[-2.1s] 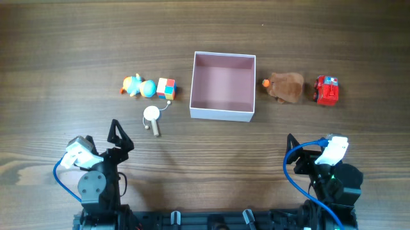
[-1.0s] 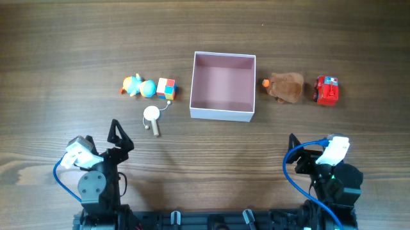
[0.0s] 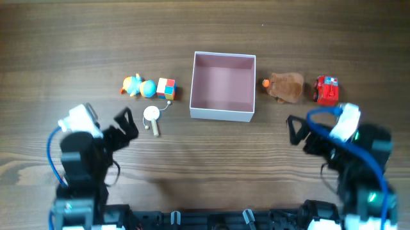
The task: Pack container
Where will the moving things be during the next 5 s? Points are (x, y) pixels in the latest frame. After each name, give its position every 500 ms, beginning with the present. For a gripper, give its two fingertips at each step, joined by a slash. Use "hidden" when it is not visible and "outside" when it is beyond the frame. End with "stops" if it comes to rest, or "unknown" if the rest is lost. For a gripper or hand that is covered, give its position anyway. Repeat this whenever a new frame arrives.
brown plush capybara: (284, 88) (284, 88) (284, 88) (284, 88) (286, 90) (263, 71) (230, 68) (217, 78) stops
robot's left gripper: (98, 121)/(128, 108) (90, 95)/(123, 84) (91, 99)/(123, 87) stops
robot's right gripper: (291, 116)/(318, 124) (302, 80)/(336, 88) (286, 66)/(318, 72) (278, 82)/(307, 87) (287, 86)/(289, 86) (275, 65)/(279, 65) (225, 70)/(229, 70) (210, 74)/(222, 76) (203, 68)/(230, 70) (279, 45)/(315, 55) (324, 78)/(356, 91)

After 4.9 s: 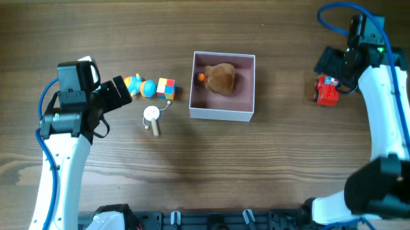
red toy truck: (327, 90) (327, 90) (327, 90) (327, 90) (327, 90) (327, 90) (327, 90) (327, 90) (327, 90) (326, 86) (321, 75)
robot's right gripper: (324, 68)/(356, 83) (322, 89)/(350, 96) (322, 92)/(341, 97) (323, 92)/(340, 96) (319, 97)/(334, 101) (318, 94)/(338, 100) (321, 91)/(338, 96) (321, 89)/(339, 95) (320, 91)/(339, 97) (321, 93)/(337, 97) (321, 93)/(334, 97)

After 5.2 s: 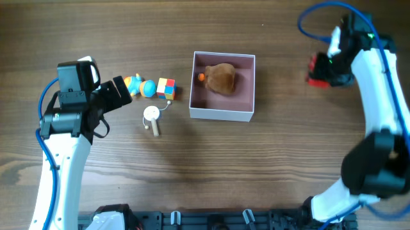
red toy truck: (320, 71) (254, 47) (243, 77) (242, 75) (242, 80) stops
robot's left gripper: (91, 99)/(123, 87) (91, 99)/(123, 87) (91, 99)/(123, 87) (91, 99)/(123, 87) (91, 99)/(123, 87) (91, 99)/(123, 87) (113, 93)/(142, 83) (132, 76)/(164, 76) (153, 75)/(178, 80) (159, 82)/(180, 87) (159, 84)/(177, 88)
robot's right gripper: (311, 72)/(326, 76) (245, 62)/(261, 63) (237, 80)/(250, 81) (235, 79)/(248, 79) (233, 65)/(255, 64) (269, 46)/(305, 49) (351, 68)/(387, 91) (344, 68)/(378, 90) (338, 68)/(372, 89) stops

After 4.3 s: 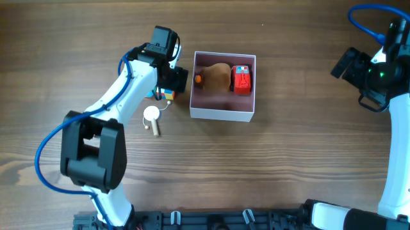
multicolored puzzle cube: (167, 89) (167, 89) (167, 90) hidden hidden hidden hidden (243, 103) stops
robot's left gripper: (158, 78)/(181, 84) (158, 84)/(178, 88) (161, 87)/(173, 89) (158, 76)/(172, 78) (214, 75)/(228, 78) (234, 95)/(248, 98) (235, 99)/(252, 102) (203, 80)/(235, 83) (126, 72)/(156, 68) (136, 89)/(161, 89) (145, 90)/(155, 90)

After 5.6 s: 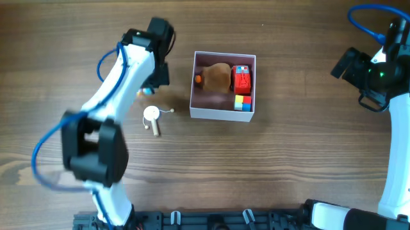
blue and orange toy duck: (138, 84) hidden hidden hidden (217, 102) stops
robot's left gripper: (150, 82)/(150, 82) (203, 80)/(205, 80) (215, 97)/(218, 97) (219, 98)/(225, 98) (208, 99)/(226, 99) (206, 85)/(228, 87) (150, 93)/(174, 92) (128, 112)/(148, 110) (120, 116)/(146, 107) (150, 126)/(170, 121) (149, 128)/(167, 123)

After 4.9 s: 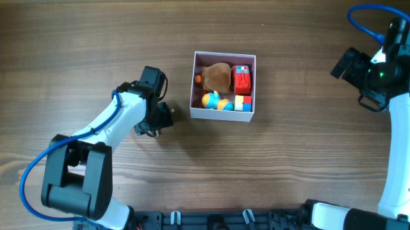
white rattle drum with wooden handle: (153, 118) (153, 118) (154, 114) (156, 98) (159, 82) (170, 72) (212, 88) (227, 98) (225, 102) stops
robot's left gripper: (149, 129)/(167, 124) (150, 126)/(167, 122) (152, 127)/(164, 125) (152, 129)/(163, 127) (154, 133)/(156, 133) (180, 74)/(182, 74) (222, 90)/(224, 91) (216, 103)/(220, 107) (210, 77)/(233, 99) (152, 74)/(190, 84) (107, 93)/(147, 89)
robot's right gripper: (338, 68)/(371, 90) (338, 68)/(371, 90) (338, 68)/(371, 90) (338, 68)/(371, 90) (338, 68)/(371, 90) (338, 68)/(371, 90) (338, 68)/(371, 90) (338, 68)/(371, 90) (338, 68)/(371, 90) (338, 68)/(371, 90) (334, 58)/(363, 83)

